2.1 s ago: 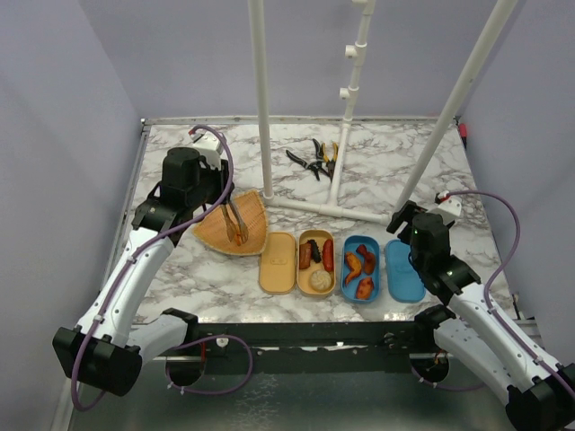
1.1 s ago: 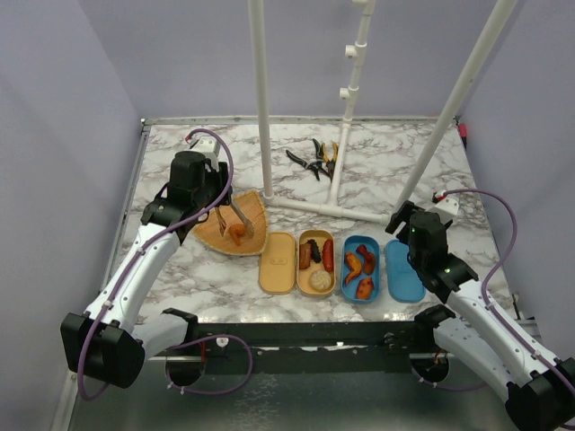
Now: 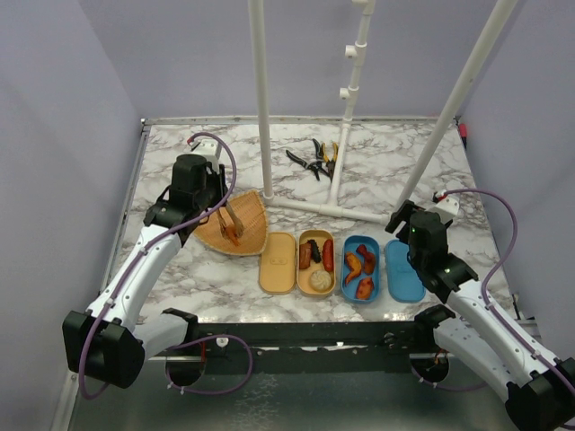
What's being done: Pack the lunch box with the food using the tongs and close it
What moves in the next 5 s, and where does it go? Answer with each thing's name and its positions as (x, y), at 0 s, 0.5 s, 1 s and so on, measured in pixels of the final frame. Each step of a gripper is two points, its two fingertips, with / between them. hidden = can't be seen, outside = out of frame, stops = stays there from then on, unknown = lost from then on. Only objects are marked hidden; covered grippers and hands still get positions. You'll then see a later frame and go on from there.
metal tongs: (226, 213) (227, 206) (228, 208) (233, 205) (234, 208) (233, 209) (234, 205) (254, 210) (294, 227) (332, 256) (351, 259)
orange chicken wing: (233, 233) (238, 228) (238, 228) (238, 228) (238, 228) (238, 226) (240, 224) (260, 227) (297, 243) (332, 270) (352, 274)
robot's left gripper: (217, 188)/(225, 188) (224, 181)/(231, 183) (221, 183)/(231, 185) (223, 178)/(237, 180) (222, 184)/(236, 185) (223, 186)/(233, 187) (223, 181)/(233, 182) (249, 188)/(259, 191) (288, 192)/(298, 197) (340, 225)/(348, 232) (359, 225)/(366, 233)

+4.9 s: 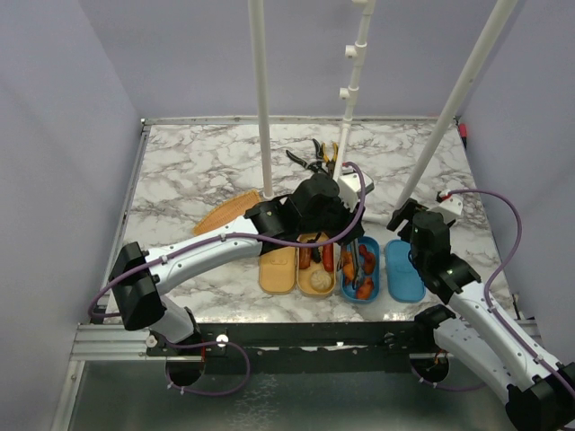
metal tongs: (349, 259) (352, 258) (354, 258) (342, 237) (291, 210) (230, 194) (191, 191) (167, 199) (175, 210) (179, 215) (181, 221)
robot's left gripper: (357, 225)/(364, 232) (363, 231)/(369, 238) (363, 229)/(371, 238) (351, 211)/(359, 218) (283, 170)/(292, 174) (234, 166)/(244, 168) (160, 158)/(171, 157) (155, 173)/(166, 172) (165, 182)/(175, 181) (168, 187)/(178, 186) (175, 199)/(186, 197)

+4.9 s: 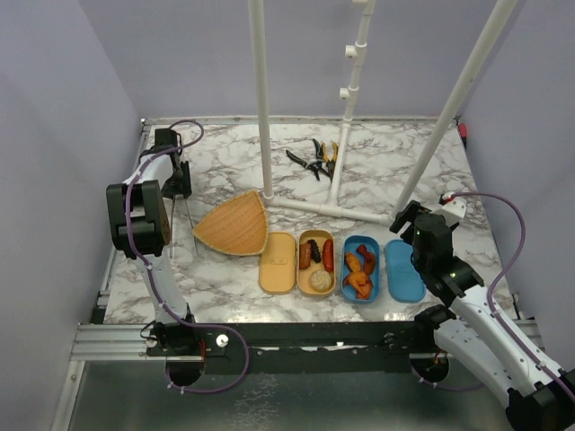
orange chicken wing: (357, 281) (357, 281) (357, 281) (357, 281) (357, 281) (357, 281) (355, 282) (353, 282) (345, 282) (341, 283) (341, 283)
blue lid: (405, 270) (405, 270) (405, 270) (405, 270) (405, 270) (402, 270) (396, 270) (391, 269) (388, 263) (391, 253) (396, 249)
blue lunch box: (360, 268) (360, 268) (360, 268) (360, 268) (360, 268) (360, 268) (358, 270) (356, 271) (349, 271) stops
robot's left gripper: (174, 197)/(185, 196) (168, 198)/(188, 195) (154, 176)/(176, 171) (177, 169)/(199, 164) (183, 165)/(205, 161) (188, 163)/(209, 159) (190, 163)/(211, 159) (197, 163)/(218, 160) (197, 163)/(219, 160) (202, 163)/(223, 161) (230, 168)/(252, 170)
robot's right gripper: (400, 213)/(424, 224) (400, 214)/(426, 226) (402, 223)/(429, 237) (419, 237)/(436, 256) (412, 246)/(425, 261) (408, 249)/(417, 260) (400, 248)/(408, 257) (396, 250)/(404, 258) (404, 249)/(404, 249) (414, 247)/(414, 247) (424, 236)/(424, 236)

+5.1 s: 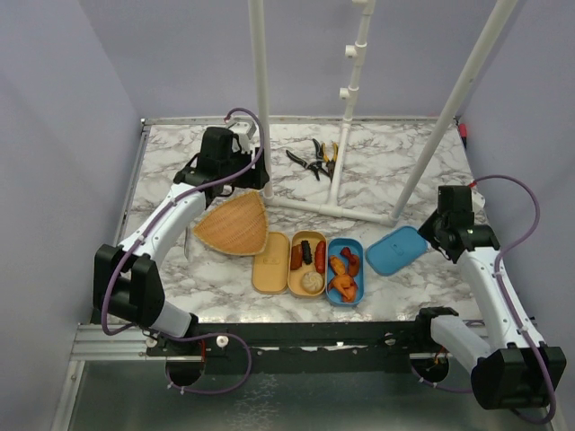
blue lid: (396, 251) (396, 251) (395, 250) (395, 247) (395, 245) (399, 245) (395, 237) (378, 224) (363, 214) (356, 205) (348, 196)
robot's left gripper: (248, 174)/(268, 177) (271, 176)/(289, 182) (271, 176)/(289, 183) (272, 176)/(289, 183) (272, 176)/(289, 183) (279, 180)/(296, 187) (301, 195)/(317, 203) (327, 224)/(339, 225) (338, 232)/(351, 232) (355, 233)/(356, 233) (345, 229)/(347, 230)
robot's right gripper: (426, 232)/(426, 232) (409, 251)/(415, 256) (403, 258)/(410, 265) (404, 259)/(409, 266) (405, 259)/(405, 259) (412, 260)/(412, 260) (405, 254)/(405, 254) (383, 236)/(383, 236) (377, 224)/(377, 224) (375, 220)/(376, 220) (375, 212)/(383, 225)

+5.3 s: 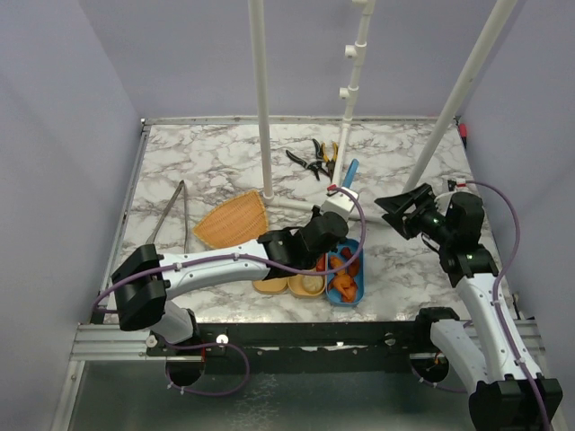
blue lid: (344, 191) (359, 211) (357, 215) (359, 215) (367, 220) (372, 227) (349, 257) (346, 257) stops
robot's left gripper: (334, 223)/(336, 224) (347, 237)/(348, 239) (344, 238)/(346, 240) (346, 238)/(348, 240) (336, 230)/(355, 247) (325, 222)/(344, 234) (318, 227)/(332, 235) (321, 226)/(330, 233) (322, 231)/(328, 236) (327, 235)/(331, 238) (329, 239)/(329, 239)
robot's right gripper: (377, 200)/(383, 214) (361, 184)/(369, 197) (365, 195)/(370, 200) (370, 199)/(372, 201) (374, 201)/(377, 203) (376, 212)/(379, 213) (351, 238)/(353, 238) (348, 239)/(349, 238) (347, 236)/(348, 236) (347, 237)/(348, 236) (349, 235)/(360, 233)

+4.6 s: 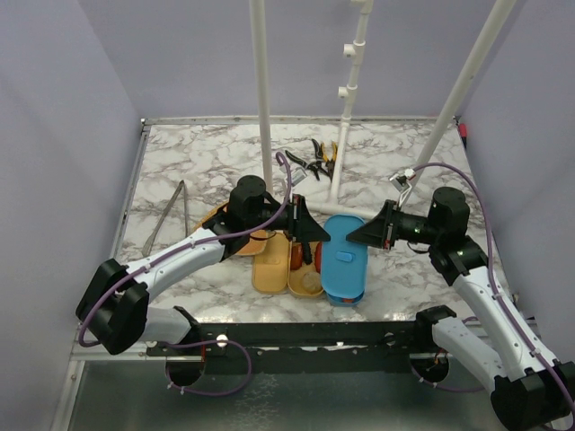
blue lid: (344, 256) (343, 256) (343, 255) (345, 256) (350, 259) (348, 266) (346, 268) (348, 261) (344, 263) stops
robot's left gripper: (330, 236)/(331, 237) (327, 239)/(327, 239) (326, 238)/(326, 238) (330, 241)/(330, 241) (328, 241)/(339, 241) (326, 243)/(340, 246) (325, 247)/(340, 251) stops
robot's right gripper: (347, 237)/(348, 236) (352, 237)/(364, 235) (358, 251)/(364, 251) (359, 256)/(361, 256) (365, 262)/(365, 262) (364, 267)/(364, 268) (361, 270)/(362, 270) (364, 261)/(365, 261) (359, 264)/(360, 264) (359, 265)/(360, 266) (358, 262)/(369, 266)

